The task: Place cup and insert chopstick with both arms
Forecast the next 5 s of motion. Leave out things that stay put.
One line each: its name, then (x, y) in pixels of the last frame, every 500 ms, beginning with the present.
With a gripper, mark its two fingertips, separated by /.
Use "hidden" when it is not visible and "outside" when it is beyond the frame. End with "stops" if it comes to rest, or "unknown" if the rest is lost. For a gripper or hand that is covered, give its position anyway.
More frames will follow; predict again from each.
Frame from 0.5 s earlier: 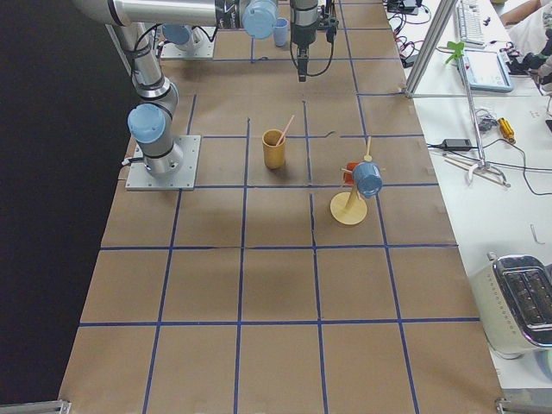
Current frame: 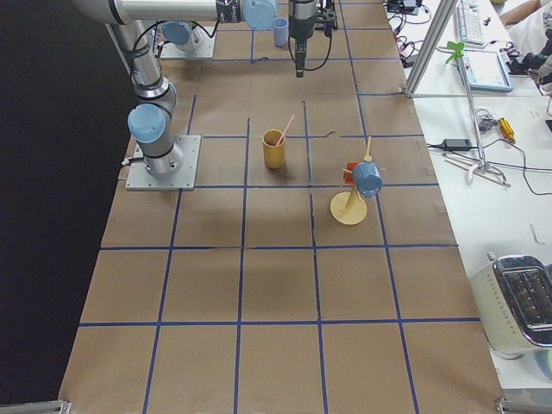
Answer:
light blue cup: (280, 32) hidden hidden hidden hidden hidden (301, 55) (300, 67) (300, 79) stops
pink chopstick: (281, 137) (281, 137) (281, 137) (281, 137) (280, 138) (279, 139) (278, 138) (277, 115) (276, 93) (285, 83) (302, 70)
left gripper: (299, 78)/(299, 75) (298, 91)/(298, 88) (297, 105)/(297, 101) (295, 119)/(295, 115) (294, 122)/(294, 118) (294, 124)/(293, 120) (294, 123)/(293, 121) (297, 102)/(296, 100) (300, 81)/(300, 79) (309, 72)/(309, 71) (324, 60)/(324, 59)
right gripper: outside outside outside outside outside outside (305, 53)/(308, 50) (307, 60)/(309, 57) (308, 67)/(310, 64) outside outside

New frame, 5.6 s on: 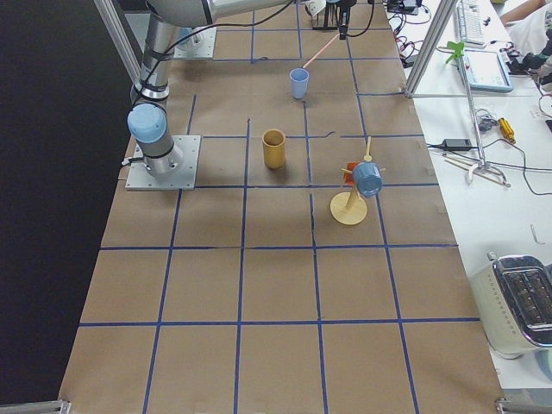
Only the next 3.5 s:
pink chopstick: (322, 50) (317, 56) (312, 62) (310, 67) (308, 72) stops
left gripper: (342, 40)/(342, 38) (337, 47)/(337, 45) (332, 54)/(332, 52) (327, 58)/(327, 56) (323, 59)/(323, 57) (318, 61)/(318, 59) (304, 69)/(304, 66) (296, 74)/(296, 71)

